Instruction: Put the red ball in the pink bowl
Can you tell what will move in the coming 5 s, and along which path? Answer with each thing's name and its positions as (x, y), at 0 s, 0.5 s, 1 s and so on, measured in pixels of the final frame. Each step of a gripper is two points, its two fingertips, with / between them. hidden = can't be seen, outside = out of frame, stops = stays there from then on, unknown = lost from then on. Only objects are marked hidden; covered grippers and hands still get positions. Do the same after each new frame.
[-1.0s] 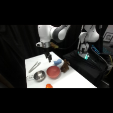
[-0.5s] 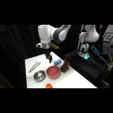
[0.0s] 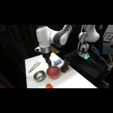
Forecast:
red bumpy ball: (49, 87) (49, 87) (49, 87) (49, 87) (49, 87) (49, 87) (49, 87) (49, 87) (48, 86) (47, 82) (47, 76)
gripper: (47, 62)/(50, 67) (46, 68)/(48, 74) (44, 74)/(46, 82) (45, 79)/(47, 88) (46, 81)/(49, 90) (47, 83)/(49, 91) (48, 85)/(50, 92) (48, 88)/(49, 90) (48, 87)/(48, 88) (47, 83)/(47, 84) (46, 77)/(47, 77)

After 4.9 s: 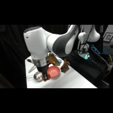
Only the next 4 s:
red bumpy ball: (46, 78) (48, 67) (50, 64) (52, 65) (53, 66) (54, 68) (54, 70) (54, 70) (54, 71)
gripper: (46, 78)/(46, 79) (48, 68)/(48, 69) (49, 64)/(50, 65) (52, 66)/(52, 66) (53, 67)/(53, 68) (53, 69)/(54, 70) (53, 70)/(54, 71) (52, 68)/(53, 72) (52, 64)/(54, 69)

